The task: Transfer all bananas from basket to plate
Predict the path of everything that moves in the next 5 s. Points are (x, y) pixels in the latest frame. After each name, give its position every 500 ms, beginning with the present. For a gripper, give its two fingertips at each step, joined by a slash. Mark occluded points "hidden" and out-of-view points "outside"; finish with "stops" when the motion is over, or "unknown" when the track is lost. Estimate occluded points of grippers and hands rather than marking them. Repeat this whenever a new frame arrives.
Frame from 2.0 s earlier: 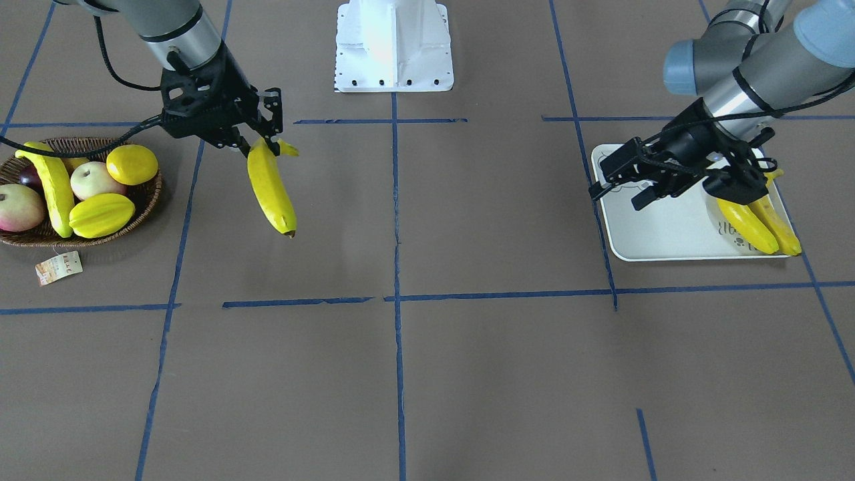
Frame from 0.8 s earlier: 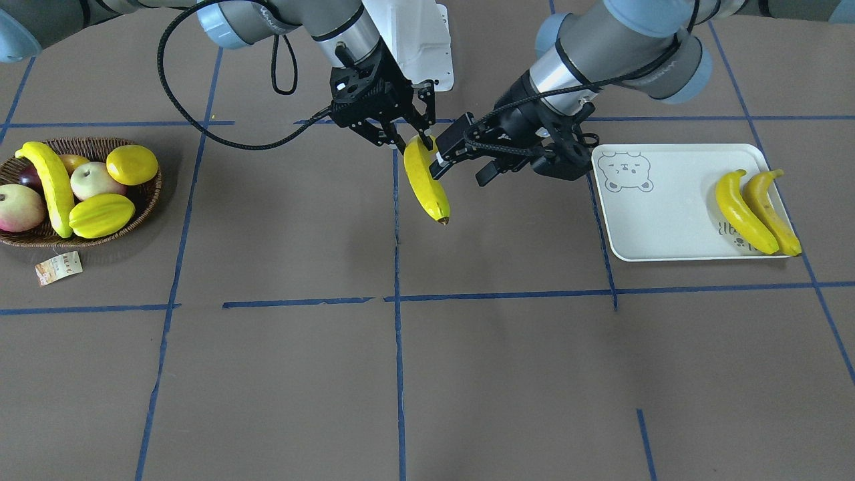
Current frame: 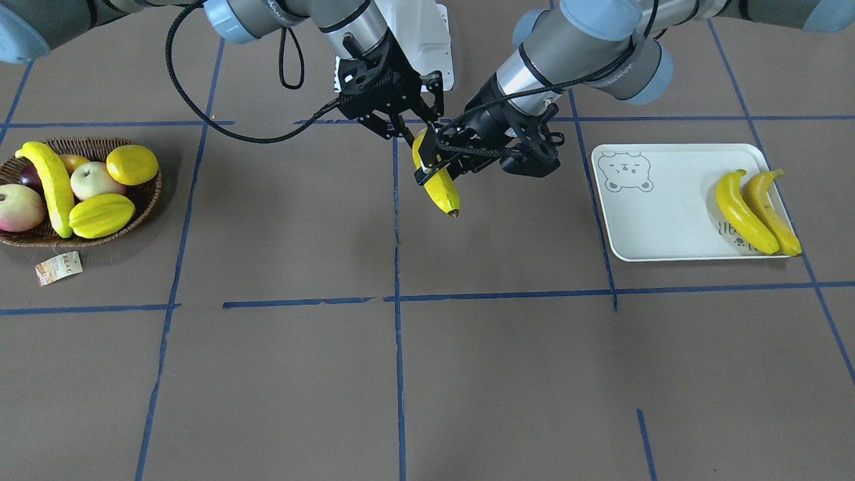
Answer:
curved yellow banana: (436, 175) (437, 175) (443, 176) (525, 202) (607, 205) (689, 195) (703, 202) (716, 210) (723, 214) stops
robot's left gripper: (438, 186)/(415, 184) (434, 187)/(419, 185) (448, 193)/(433, 192) (520, 219)/(507, 221) (619, 224)/(608, 228) (691, 211)/(681, 218) (729, 218)/(720, 226) (743, 218)/(726, 233) (741, 209)/(713, 226) (735, 208)/(706, 224) (733, 208)/(705, 224)
robot's right gripper: (441, 141)/(421, 150) (444, 139)/(418, 150) (448, 130)/(398, 151) (391, 130)/(342, 149) (314, 150)/(261, 159) (233, 153)/(177, 163) (184, 155)/(125, 166) (180, 153)/(121, 164) (155, 147)/(96, 158) (108, 140)/(50, 152) (69, 152)/(9, 165)

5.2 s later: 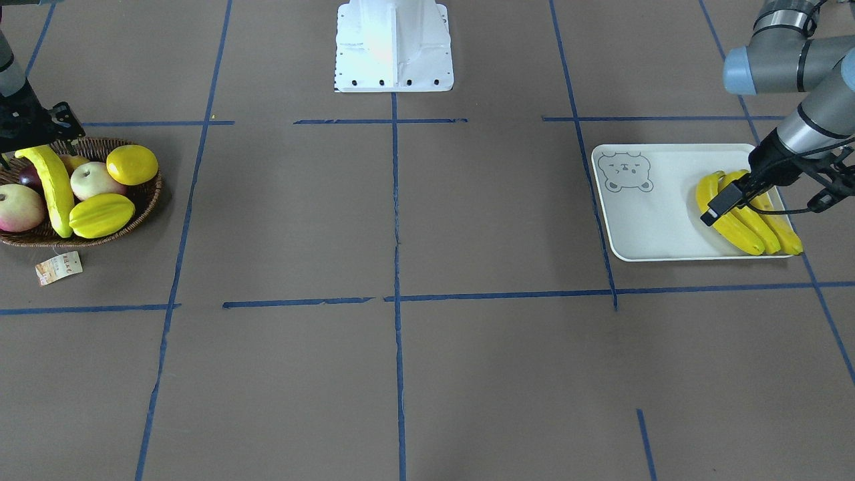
slender bright yellow banana: (52, 186) (52, 186) (52, 187) (52, 188) (46, 186) (36, 183) (34, 181) (75, 190) (127, 194) (221, 184) (316, 173)
robot's left gripper: (733, 208)/(705, 224) (733, 208)/(704, 223) (732, 208)/(703, 223) (732, 207)/(703, 223) (732, 207)/(703, 222) (730, 207)/(702, 222) (723, 212)/(693, 225) (689, 213)/(657, 221) (631, 210)/(598, 214) (575, 200)/(542, 205) (520, 189)/(486, 193)
robot's right gripper: (72, 155)/(13, 168) (77, 156)/(21, 169) (72, 156)/(25, 169) (59, 158)/(27, 170) (48, 161)/(24, 169) (31, 154)/(5, 162) (42, 150)/(15, 159) (87, 154)/(62, 164) (136, 159)/(113, 170) (227, 160)/(208, 172) (336, 143)/(318, 156)

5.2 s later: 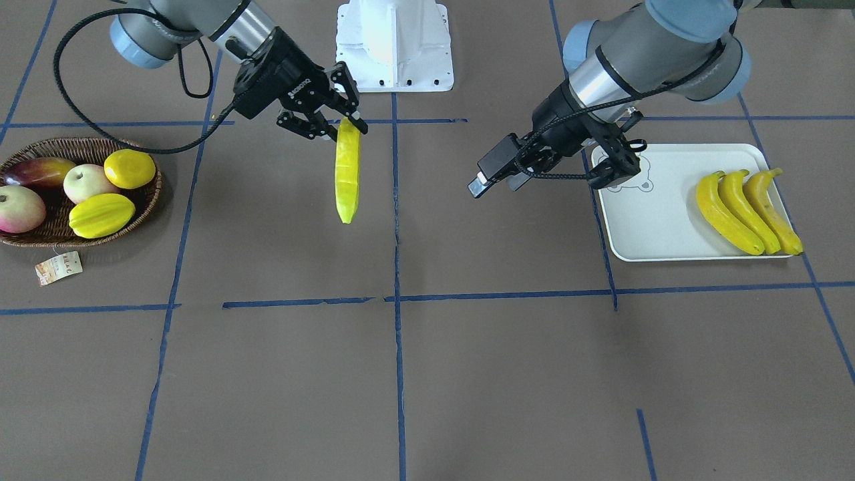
slender bright yellow banana: (347, 170) (380, 162) (402, 156) (404, 156) (405, 156) (404, 156) (404, 155) (407, 155) (411, 156) (437, 171) (498, 186)
robot's left gripper: (507, 190)/(472, 196) (470, 190)/(432, 196) (441, 174)/(401, 178) (426, 169)/(388, 172) (419, 166)/(382, 169) (412, 166)/(379, 168) (404, 167)/(381, 168) (403, 166)/(382, 166) (405, 168)/(387, 169) (441, 190)/(425, 193) (531, 233)/(518, 241)
robot's right gripper: (366, 133)/(348, 146) (417, 122)/(399, 135) (425, 119)/(406, 133) (425, 119)/(407, 133) (425, 118)/(407, 133) (425, 119)/(407, 133) (425, 118)/(407, 132) (426, 116)/(406, 132) (431, 103)/(391, 135) (426, 108)/(384, 139) (412, 111)/(367, 136)

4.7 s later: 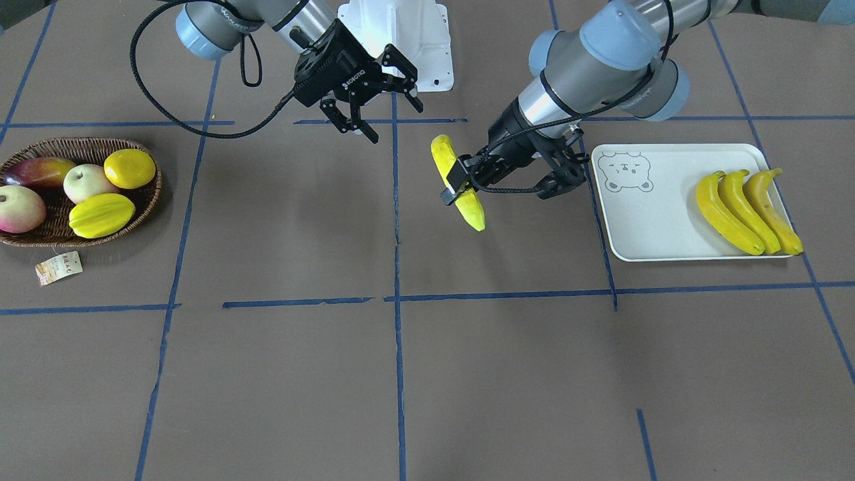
slender bright yellow banana: (457, 183) (539, 188) (621, 194) (691, 199) (714, 205) (705, 211) stops
robot's left gripper: (482, 213)/(468, 218) (575, 243)/(564, 253) (659, 222)/(648, 234) (717, 208)/(705, 221) (723, 214)/(712, 227) (723, 221)/(708, 236) (745, 207)/(708, 226) (842, 191)/(791, 193) outside outside outside
robot's right gripper: (421, 113)/(379, 141) (391, 116)/(343, 136) (344, 140)/(293, 151) (292, 163)/(236, 171) (275, 164)/(219, 172) (268, 165)/(212, 172) (234, 169)/(177, 177) (121, 172)/(59, 186) outside outside outside

